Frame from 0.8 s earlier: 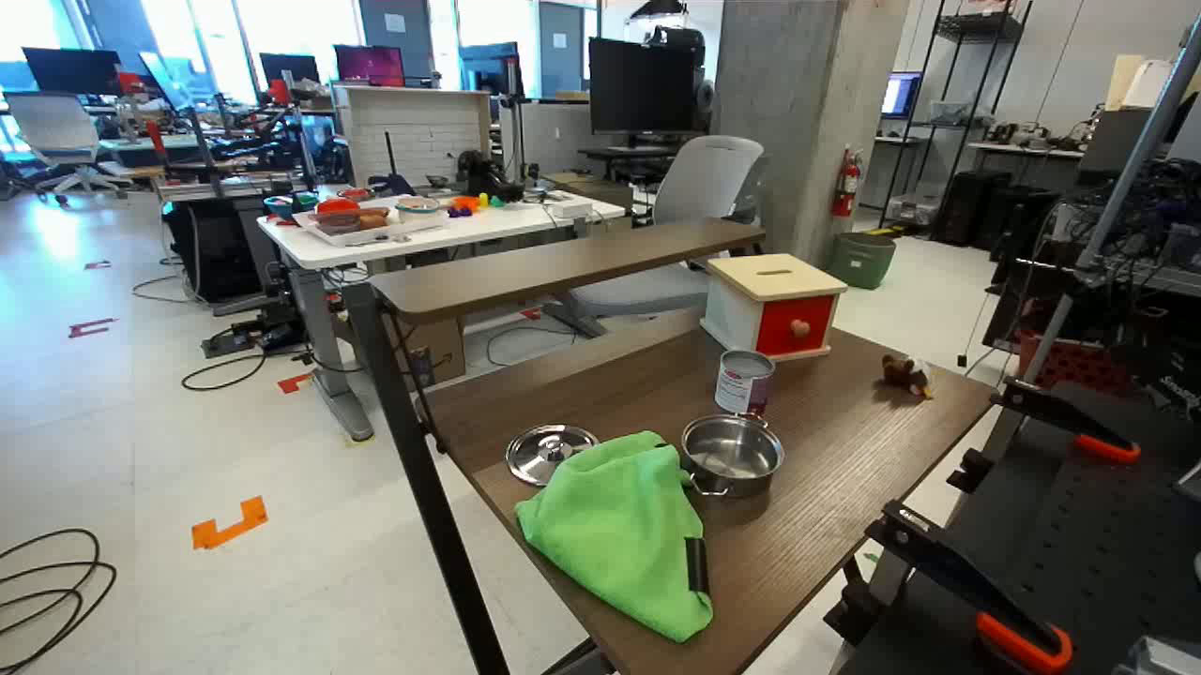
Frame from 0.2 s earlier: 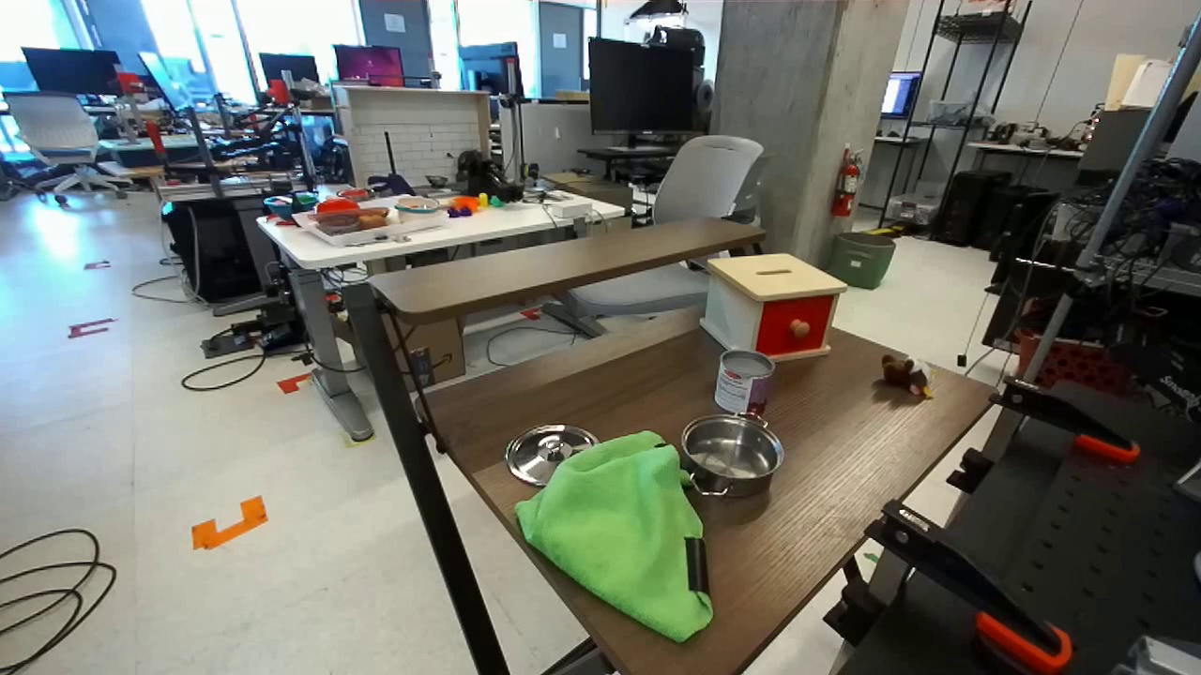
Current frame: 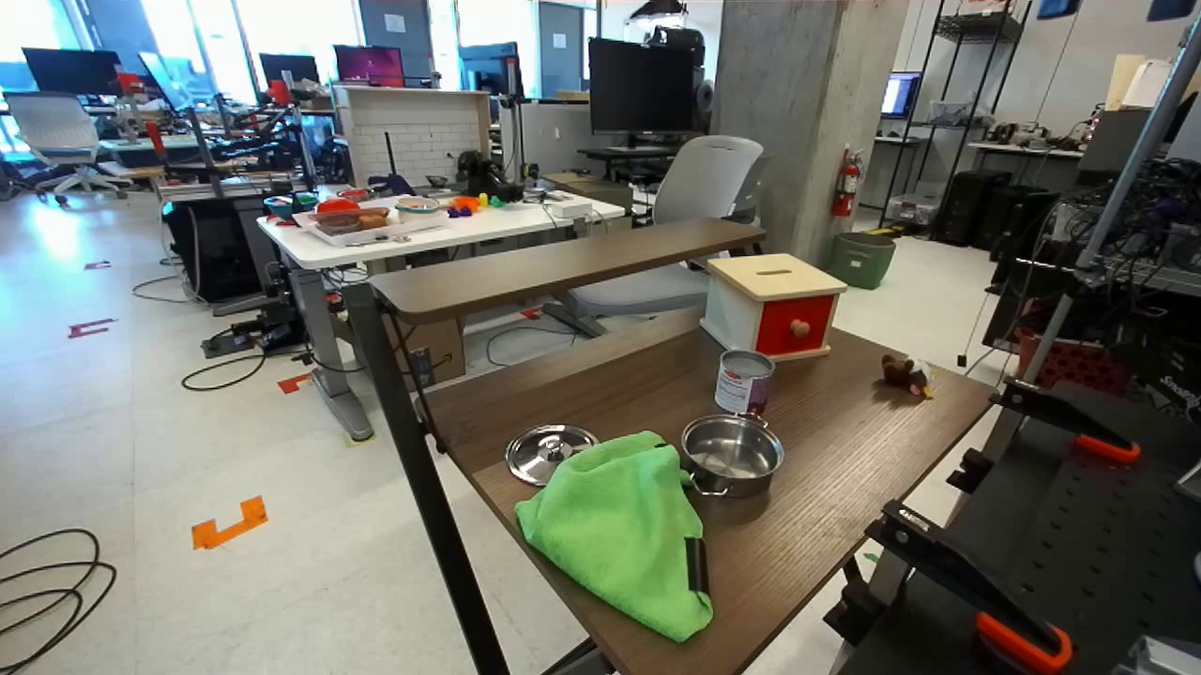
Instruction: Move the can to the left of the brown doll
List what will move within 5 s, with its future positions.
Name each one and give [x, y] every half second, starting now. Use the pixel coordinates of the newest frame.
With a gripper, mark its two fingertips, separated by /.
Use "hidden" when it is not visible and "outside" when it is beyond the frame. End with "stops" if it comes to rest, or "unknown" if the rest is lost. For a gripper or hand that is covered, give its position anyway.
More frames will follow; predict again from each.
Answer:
tin can with white and purple label: [745, 381] [745, 381] [745, 381] [745, 381] [745, 381] [745, 381] [745, 381] [745, 381] [748, 381] [751, 381] [782, 362]
gripper: [1171, 15]/[1067, 16] [1010, 164]/[911, 178] [901, 280]/[817, 304] [801, 329]/[726, 337] [774, 340]/[702, 337] [766, 356]/[695, 352] [768, 359]/[697, 355] [780, 358]/[709, 354] [788, 375]/[718, 372] [781, 383]/[728, 381] [803, 368]/[747, 366]

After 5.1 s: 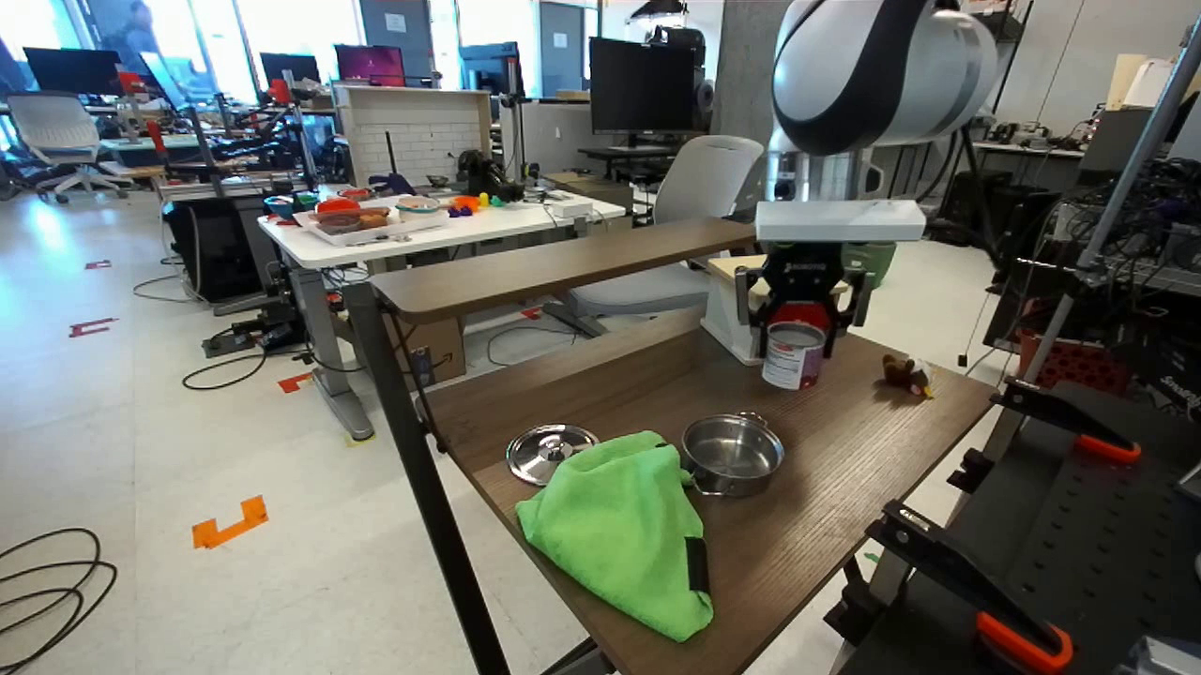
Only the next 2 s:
tin can with white and purple label: [794, 354] [879, 337] [926, 364] [922, 385] [913, 390]
gripper: [823, 357]/[765, 356] [914, 337]/[853, 336] [966, 362]/[902, 362] [957, 385]/[896, 385] [953, 384]/[875, 383]

